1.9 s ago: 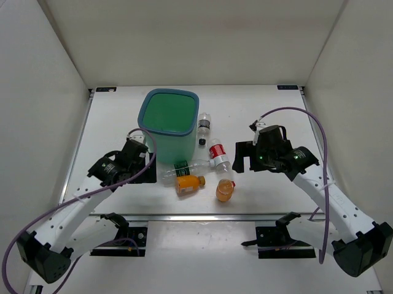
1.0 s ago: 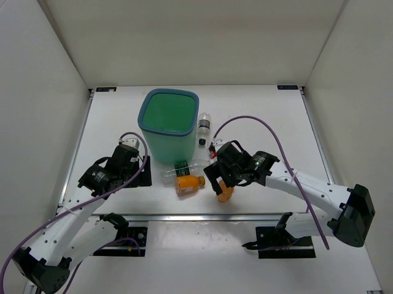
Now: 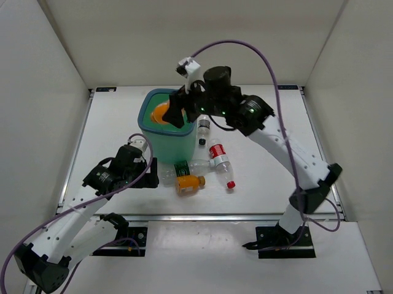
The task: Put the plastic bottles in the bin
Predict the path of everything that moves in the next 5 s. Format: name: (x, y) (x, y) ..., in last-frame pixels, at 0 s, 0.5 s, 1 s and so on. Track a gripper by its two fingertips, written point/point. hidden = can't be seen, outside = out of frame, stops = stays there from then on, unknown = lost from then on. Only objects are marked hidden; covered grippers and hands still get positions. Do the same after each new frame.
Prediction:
orange juice bottle: (165, 112) (177, 119) (185, 123) stops
orange juice bottle with label: (190, 183) (190, 183) (190, 183) (190, 183) hidden hidden (175, 99) (168, 129) stops
clear bottle with red label: (222, 163) (222, 163) (222, 163) (222, 163) (222, 163) (222, 163) (222, 163) (222, 162) (215, 149) (176, 108) (160, 99)
robot's left gripper: (137, 180)/(159, 181) (149, 181)/(170, 187) (177, 181)/(192, 196) (180, 176)/(194, 191) (182, 184)/(192, 196) (194, 134)/(209, 145) (160, 105)/(178, 107) (165, 106)/(189, 111) (147, 170)/(167, 175) (141, 177)/(162, 179) (145, 174)/(165, 179)
robot's right gripper: (165, 116)/(175, 107) (171, 113)/(188, 104) (228, 124)/(248, 118) (243, 138)/(263, 135) (246, 143)/(266, 141) (231, 167)/(249, 165) (220, 169)/(238, 163) (219, 170)/(234, 164) (228, 160)/(234, 159) (180, 105)/(186, 99) (158, 108)/(169, 98)

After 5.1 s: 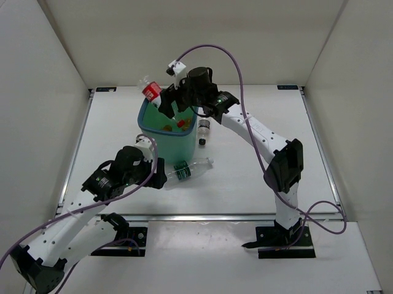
clear bottle with red label: (160, 100) (174, 129) (174, 130) hidden hidden (174, 130) stops
clear bottle with green label: (187, 170) (187, 170) (187, 168) (192, 143) (197, 115) (170, 72) (167, 81) (170, 100) (167, 102) (162, 103) (159, 103)
small clear bottle with black label: (204, 128) (204, 128) (204, 128) (204, 128) (204, 128) (204, 128) (204, 128) (204, 128) (204, 128) (217, 120) (217, 96)
robot's left gripper: (147, 173)/(167, 179) (160, 171)/(178, 182) (159, 169)/(177, 181) (169, 176)/(178, 184) (186, 165)/(196, 175) (155, 94)/(171, 94) (154, 104)/(170, 104) (151, 110)/(175, 112) (120, 129)/(145, 128) (116, 140)/(140, 137) (118, 144)/(142, 141)
robot's right gripper: (158, 109)/(171, 97) (196, 108)/(211, 96) (214, 124)/(227, 113) (227, 126)/(240, 117) (236, 125)/(252, 123) (230, 131)/(246, 132) (215, 116)/(231, 117) (203, 105)/(218, 108) (196, 122)/(209, 123) (209, 119)/(220, 119) (179, 76)/(191, 72)

